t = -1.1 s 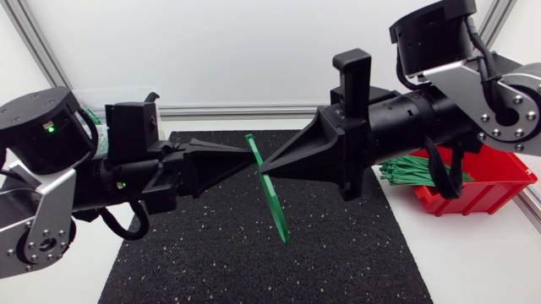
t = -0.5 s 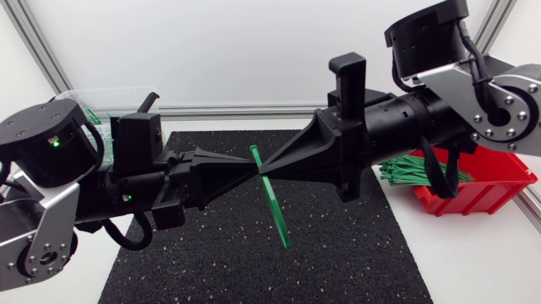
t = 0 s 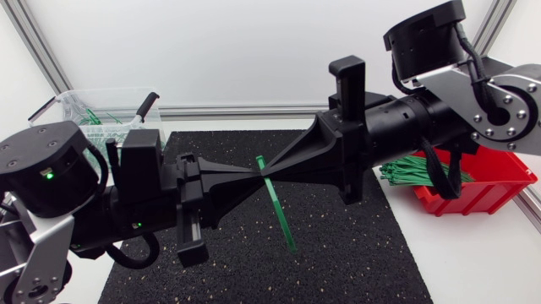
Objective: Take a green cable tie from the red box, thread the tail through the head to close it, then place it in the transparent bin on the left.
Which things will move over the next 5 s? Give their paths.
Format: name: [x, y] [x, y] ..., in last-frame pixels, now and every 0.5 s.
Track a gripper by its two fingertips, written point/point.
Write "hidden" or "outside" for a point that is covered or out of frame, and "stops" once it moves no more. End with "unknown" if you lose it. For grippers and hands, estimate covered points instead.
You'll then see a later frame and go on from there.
green cable tie: [278, 204] [282, 209] [279, 216] [275, 224] [274, 227] [273, 229] [272, 231] [279, 241] [244, 203] [145, 113] [113, 119]
robot's left gripper: [270, 178]/[270, 179] [275, 182]/[276, 183] [274, 185]/[275, 185] [268, 199]/[268, 200] [266, 205]/[266, 205] [267, 205]/[267, 206] [266, 207]/[266, 207] [275, 224]/[276, 225] [249, 205]/[249, 205] [141, 113]/[142, 113] [80, 56]/[80, 56]
robot's right gripper: [258, 176]/[258, 176] [264, 173]/[264, 173] [265, 160]/[272, 179] [272, 131]/[278, 156] [249, 154]/[257, 175] [246, 174]/[253, 190] [250, 181]/[251, 184] [248, 186]/[248, 186] [253, 176]/[260, 182] [275, 181]/[307, 180] [297, 178]/[335, 169]

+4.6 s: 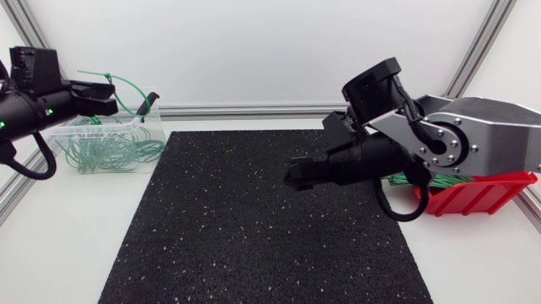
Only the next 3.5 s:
green cable tie: [123, 93] [110, 125] [103, 144] stops
robot's left gripper: [117, 89]/[117, 89] [87, 71]/[89, 71] [82, 95]/[119, 97] [72, 131]/[119, 133] [70, 163]/[119, 164] [65, 185]/[114, 185] [65, 191]/[114, 191] [63, 189]/[111, 190]
robot's right gripper: [279, 182]/[312, 179] [302, 183]/[339, 172] [335, 186]/[374, 173] [396, 170]/[441, 161] [415, 175]/[464, 169] [420, 183]/[469, 180] stops

